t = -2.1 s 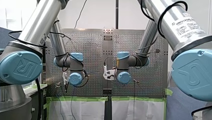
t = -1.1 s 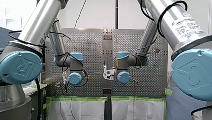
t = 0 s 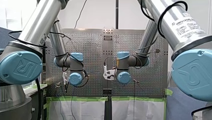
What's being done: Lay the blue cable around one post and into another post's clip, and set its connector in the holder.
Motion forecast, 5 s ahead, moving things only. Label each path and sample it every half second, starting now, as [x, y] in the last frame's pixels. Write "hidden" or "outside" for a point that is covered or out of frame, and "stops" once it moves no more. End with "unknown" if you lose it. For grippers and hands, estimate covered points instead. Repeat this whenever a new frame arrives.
robot's right gripper: [115, 71] [115, 71] [115, 71] [115, 71] [115, 71] [115, 71] [115, 71] [115, 71] [115, 71] [116, 78] [116, 80]

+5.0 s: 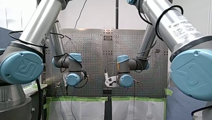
blue cable: [74, 91] [74, 88] [73, 84] [69, 78] [65, 73] [61, 67] [60, 65] [59, 63] [57, 62] stops
robot's left gripper: [84, 74] [83, 68] [81, 59] [76, 54] [72, 47] [64, 37] [61, 33] [60, 31] [59, 29] [55, 31] [58, 34]
robot's right gripper: [116, 80] [116, 71] [115, 58] [114, 43] [110, 41] [105, 39] [103, 35] [103, 33] [101, 33] [99, 33] [99, 34]

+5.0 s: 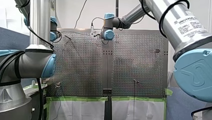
blue cable: [56, 61] [57, 61] [57, 61] [59, 61] [61, 61] [63, 60] [65, 59] [69, 57] [74, 57] [78, 58] [82, 60]
robot's left gripper: [58, 34] [58, 36] [60, 39] [60, 42] [62, 44] [61, 45] [62, 46] stops
robot's right gripper: [99, 34] [102, 37] [104, 37] [105, 44] [107, 52] [111, 57] [121, 62] [133, 66] [146, 75] [156, 81] [162, 85]

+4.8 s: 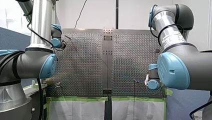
blue cable: [81, 59] [83, 60] [85, 61] [86, 63] [87, 63] [87, 64] [87, 66] stops
robot's left gripper: [63, 46] [63, 46] [63, 46] [63, 46] [63, 46] [64, 47] [68, 50] [71, 53] [67, 53] [65, 40] [66, 27]
robot's right gripper: [161, 84] [162, 88] [159, 92] [161, 96] [158, 92] [155, 92] [151, 92] stops

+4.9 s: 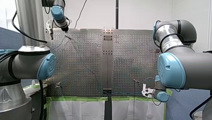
robot's left gripper: [66, 29] [67, 23] [67, 27] [66, 28] [63, 28] [61, 28] [61, 28] [62, 28] [67, 23] [76, 30] [82, 45]

